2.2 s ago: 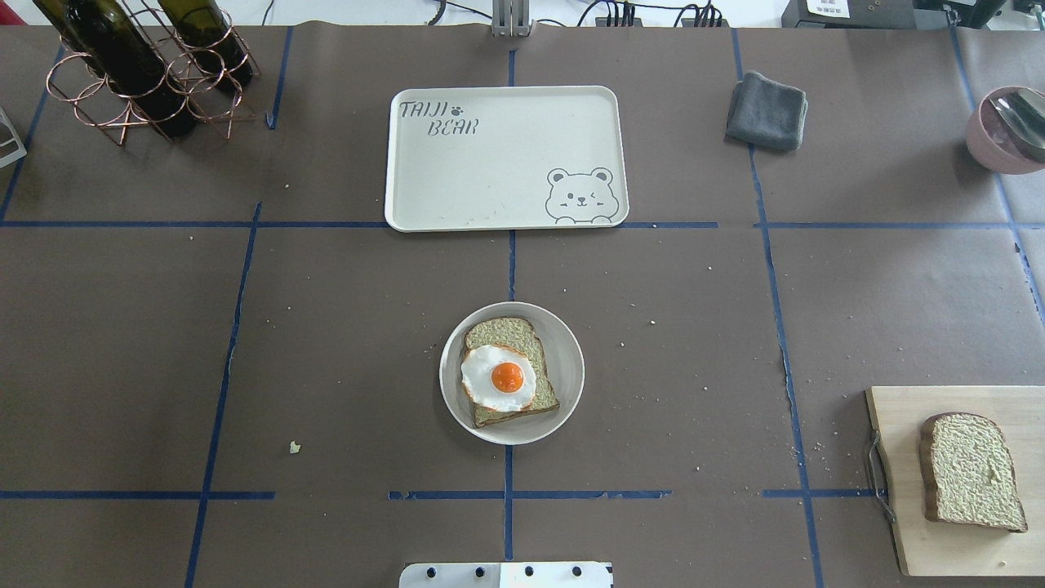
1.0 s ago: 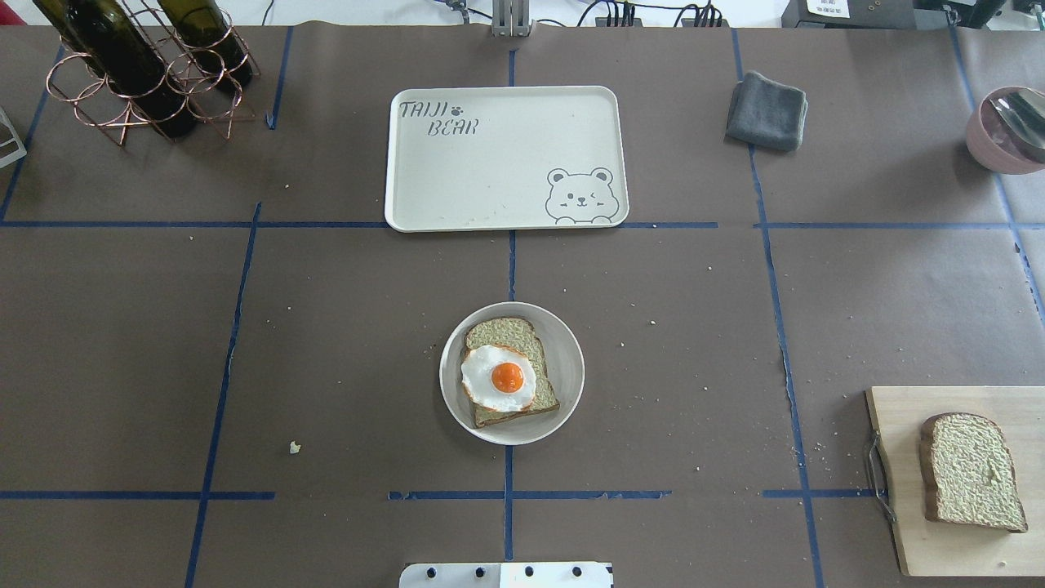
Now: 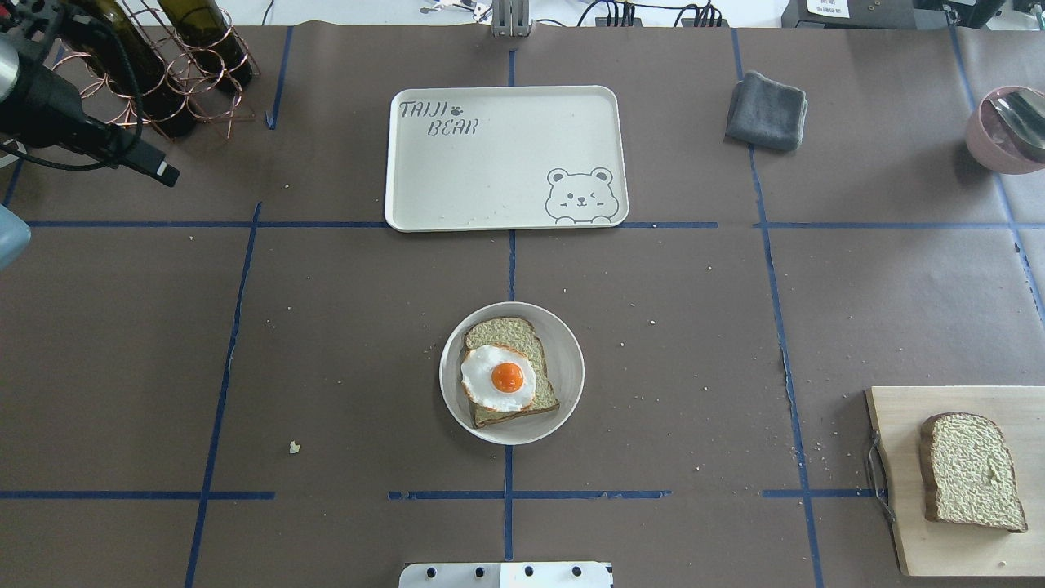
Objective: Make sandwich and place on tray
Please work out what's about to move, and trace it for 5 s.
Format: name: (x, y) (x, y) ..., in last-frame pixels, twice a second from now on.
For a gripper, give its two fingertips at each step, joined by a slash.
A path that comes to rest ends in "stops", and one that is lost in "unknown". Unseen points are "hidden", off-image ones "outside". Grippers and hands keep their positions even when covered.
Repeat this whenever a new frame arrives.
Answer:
plain bread slice: (972, 472) (972, 472) (972, 472) (972, 472) (972, 472) (975, 473) (972, 472) (961, 466) (917, 424) (822, 351) (575, 337)
robot's left gripper: (120, 165)/(173, 182) (227, 221)/(283, 224) (277, 240)/(334, 237) stops
robot's right gripper: outside (1011, 347)/outside (1003, 435)/outside (989, 468)/outside (991, 482)/(1038, 487) (998, 487)/(1025, 490) (999, 486)/(1009, 487) (983, 474)/(992, 475) (928, 409)/(933, 410) (782, 325)/(785, 326) (596, 348)/(601, 348)

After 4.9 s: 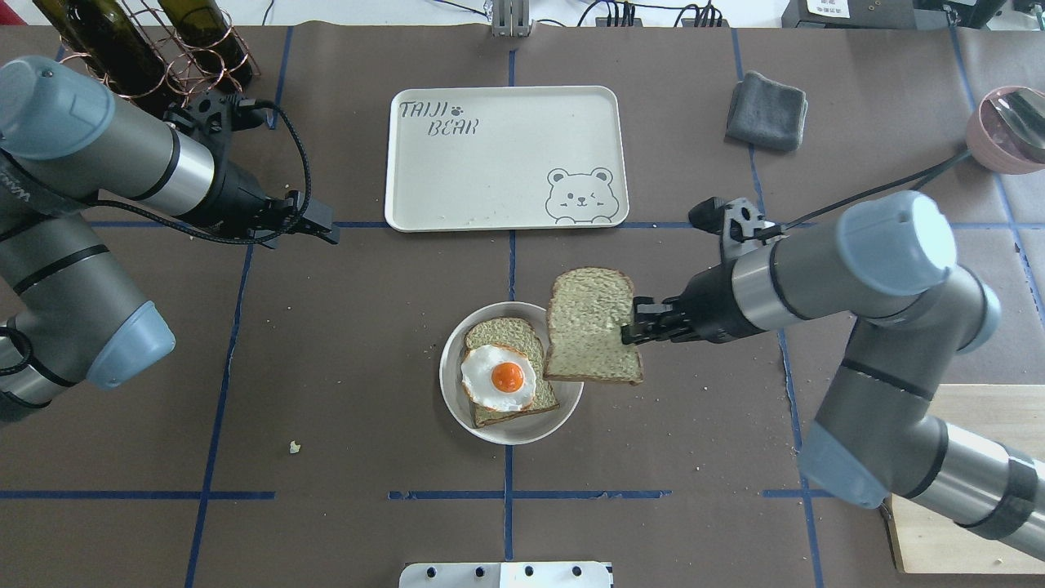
plain bread slice: (593, 328) (517, 364) (506, 364) (506, 363) (506, 363) (507, 363) (508, 364) (519, 356) (530, 329) (518, 254) (506, 178)
round white plate: (511, 372) (511, 372) (511, 372) (511, 372) (511, 372) (512, 372) (512, 372) (523, 364) (533, 338) (520, 265) (507, 192)
bread slice with egg topping: (509, 372) (509, 372) (509, 372) (509, 372) (509, 372) (510, 372) (511, 372) (521, 366) (530, 341) (518, 269) (507, 196)
robot's left gripper: (278, 243)/(335, 238) (276, 244)/(333, 239) (277, 245)/(334, 240) (306, 274)/(363, 271) (388, 353)/(432, 348) (422, 385)/(451, 382) (437, 388)/(457, 387) (450, 384)/(454, 383) (469, 363)/(471, 362) (469, 299)/(471, 297) (463, 221)/(465, 220)
robot's right gripper: (628, 336)/(632, 336) (544, 375)/(549, 375) (535, 375)/(541, 376) (541, 334)/(584, 340) (610, 262)/(671, 274) (648, 239)/(711, 251) (655, 232)/(717, 245) (663, 232)/(725, 245) (690, 231)/(753, 242) (803, 244)/(865, 246) (946, 230)/(1010, 217)

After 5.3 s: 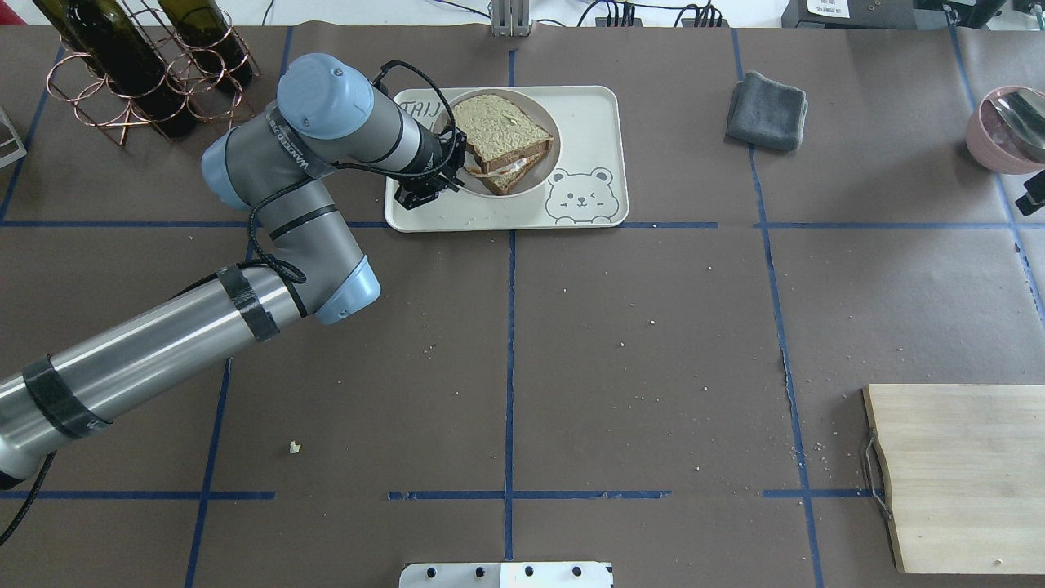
robot's left gripper: (454, 190)/(456, 188) (457, 176)/(459, 173) (431, 193)/(449, 173) (346, 191)/(393, 160) (190, 127)/(256, 122) outside/(13, 92) outside outside outside outside outside
robot's right gripper: (1020, 211)/outside (1040, 205)/outside outside outside outside outside outside outside outside outside outside

